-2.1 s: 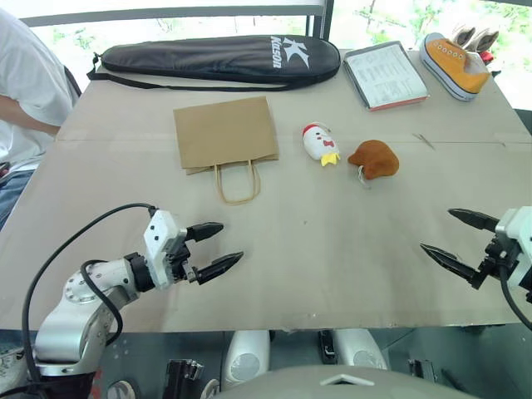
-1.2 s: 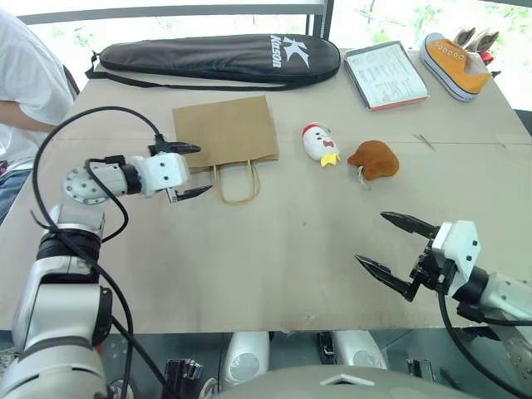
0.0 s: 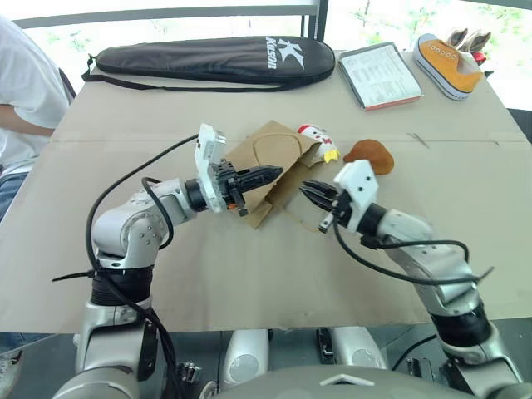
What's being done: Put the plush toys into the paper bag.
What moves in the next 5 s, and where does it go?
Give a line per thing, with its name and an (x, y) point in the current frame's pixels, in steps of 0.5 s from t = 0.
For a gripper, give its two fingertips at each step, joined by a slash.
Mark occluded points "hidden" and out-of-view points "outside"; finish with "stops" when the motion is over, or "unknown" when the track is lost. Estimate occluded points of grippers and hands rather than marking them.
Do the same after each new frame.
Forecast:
brown paper bag: (268, 173) (269, 179) (245, 166) (244, 166) (239, 162) (238, 163) (235, 162) (222, 165) (207, 188) (211, 190) (238, 188)
white chicken plush toy: (318, 143) (315, 143) (315, 143) (315, 143) (315, 143) (319, 137) (324, 131) (255, 162) (251, 187) (249, 188) (257, 186)
left gripper: (282, 169)/(283, 170) (274, 154)/(276, 156) (224, 102)/(227, 106) (219, 136)/(220, 139) (195, 137)/(197, 140) (211, 137)/(213, 140) (226, 132)/(228, 136) (227, 136)/(229, 139) (224, 147)/(227, 150) (233, 150)/(235, 153) (260, 146)/(262, 149)
right gripper: (303, 181)/(299, 188) (271, 187)/(268, 192) (260, 194)/(258, 198) (282, 160)/(267, 182) (317, 123)/(297, 136) (323, 126)/(309, 144) (336, 122)/(324, 138) (257, 151)/(255, 175) (255, 163)/(260, 195) (261, 179)/(261, 183) (260, 179)/(260, 184)

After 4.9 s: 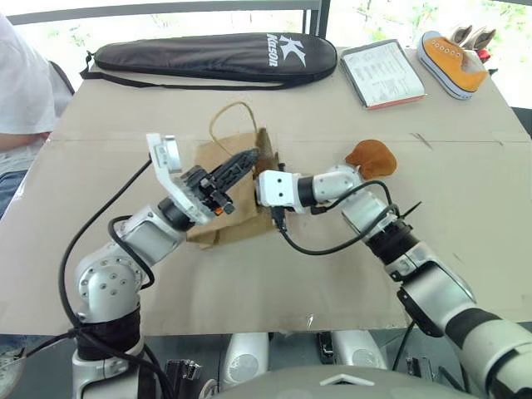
brown paper bag: (235, 190) (250, 185) (262, 185) (259, 165) (267, 177) (248, 198) (248, 201) (243, 204) (237, 203) (232, 202) (231, 201)
white chicken plush toy: (252, 187) (268, 183) hidden (254, 151) hidden hidden hidden hidden hidden (231, 188) (233, 185)
brown drumstick plush toy: (372, 158) (374, 158) (371, 157) (374, 159) (358, 118) (288, 170) (281, 186) (273, 199) (267, 200) (261, 201) (258, 198)
left gripper: (257, 149)/(259, 152) (261, 135)/(263, 139) (250, 124)/(252, 127) (251, 112)/(253, 116) (273, 130)/(275, 134) (275, 140)/(277, 142) (277, 150)/(278, 153) (274, 160)/(276, 164) (254, 167)/(255, 171) (233, 174)/(234, 177) (233, 170)/(234, 173)
right gripper: (246, 183)/(246, 187) (310, 164)/(304, 173) (367, 145)/(346, 163) (384, 145)/(365, 159) (359, 111)/(350, 117) (289, 158)/(280, 169) (278, 178)/(270, 194) (275, 169)/(272, 207) (288, 184)/(285, 206) (301, 199)/(299, 205) (302, 174)/(300, 176)

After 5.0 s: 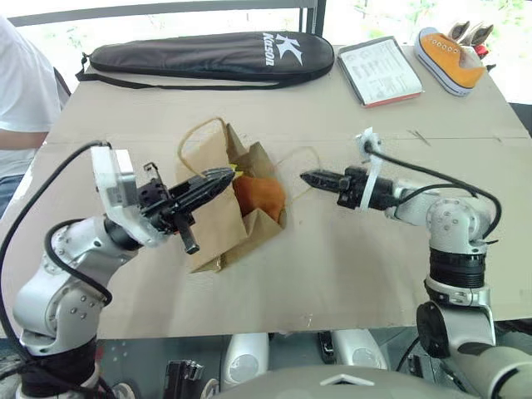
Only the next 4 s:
brown paper bag: (231, 201) (276, 150) (303, 145) (305, 144) (305, 141) (308, 140) (321, 146) (335, 162) (318, 176)
white chicken plush toy: (233, 185) (291, 137) (322, 140) (324, 139) (324, 137) (324, 136) hidden hidden hidden
brown drumstick plush toy: (258, 198) (283, 159) (302, 150) (305, 146) (304, 142) (303, 140) hidden hidden hidden
left gripper: (233, 170)/(234, 173) (244, 101)/(246, 104) (267, 106)/(269, 108) (274, 124)/(281, 135) (278, 138)/(292, 158) (280, 145)/(297, 163) (282, 152)/(287, 154) (283, 151)/(286, 157) (272, 155)/(274, 172)
right gripper: (302, 174)/(300, 176) (322, 111)/(320, 116) (324, 132)/(322, 136) (312, 145)/(309, 150) (301, 163)/(300, 167) (297, 178)/(296, 182) (321, 192)/(319, 197) (377, 204)/(370, 218) (423, 195)/(395, 241)

